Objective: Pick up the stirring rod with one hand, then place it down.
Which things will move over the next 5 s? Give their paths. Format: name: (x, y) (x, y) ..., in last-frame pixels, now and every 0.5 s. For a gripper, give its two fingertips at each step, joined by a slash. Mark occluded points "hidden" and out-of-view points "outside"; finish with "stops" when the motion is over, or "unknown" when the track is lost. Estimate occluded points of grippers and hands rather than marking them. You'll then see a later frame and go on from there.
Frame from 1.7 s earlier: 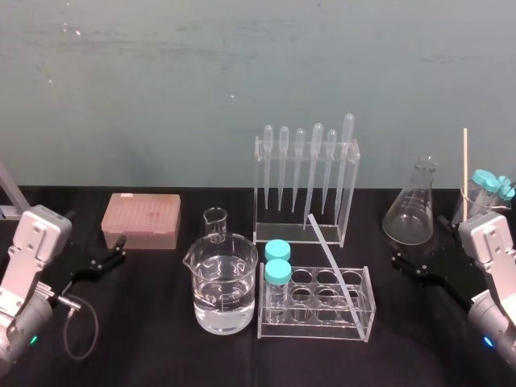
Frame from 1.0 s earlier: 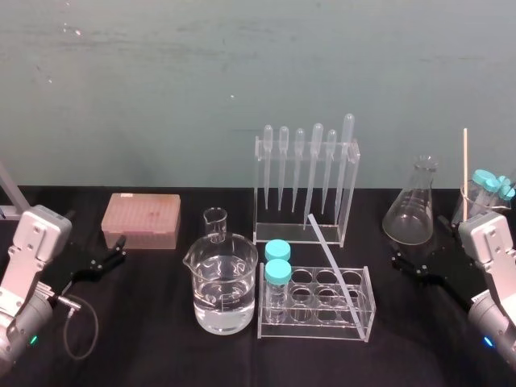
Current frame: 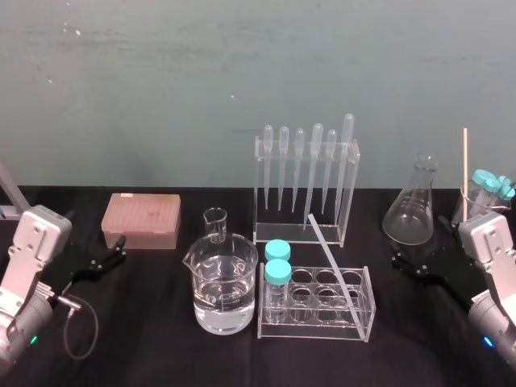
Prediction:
translucent white stirring rod: (337, 276) (337, 276) (337, 276) (337, 276) (337, 276) (337, 276) (337, 276) (340, 274) (340, 271) (346, 246) (352, 216)
robot's right gripper: (392, 242)/(436, 219) (393, 240)/(437, 218) (353, 212)/(399, 176) (315, 230)/(353, 194) (307, 247)/(339, 219) (306, 247)/(338, 220) (309, 243)/(333, 223) (319, 237)/(327, 230) (323, 236)/(326, 233) (326, 196)/(329, 194) (340, 167)/(344, 164)

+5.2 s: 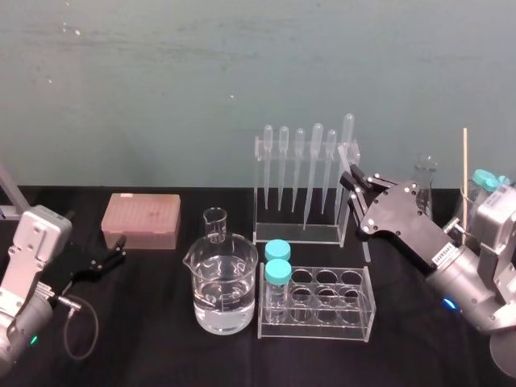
translucent white stirring rod: (355, 204) (367, 202) (366, 202) stops
robot's right gripper: (343, 172)/(347, 169) (358, 170)/(362, 167) stops

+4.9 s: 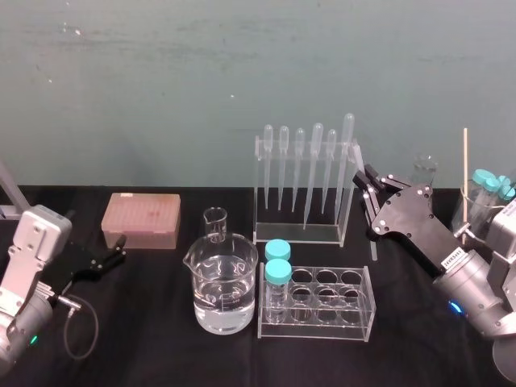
translucent white stirring rod: (366, 203) (358, 214) (350, 224) (345, 233) (341, 240) (338, 256) (339, 263) (340, 270) (340, 274) stops
robot's right gripper: (356, 172)/(360, 169) (351, 179)/(354, 177) (337, 192)/(340, 189) (334, 200)/(338, 197) (331, 206)/(334, 203) (322, 220)/(325, 217) (321, 222)/(323, 219) (316, 223)/(325, 215) (307, 228)/(331, 208) (307, 222)/(341, 195) (372, 187)/(415, 173)

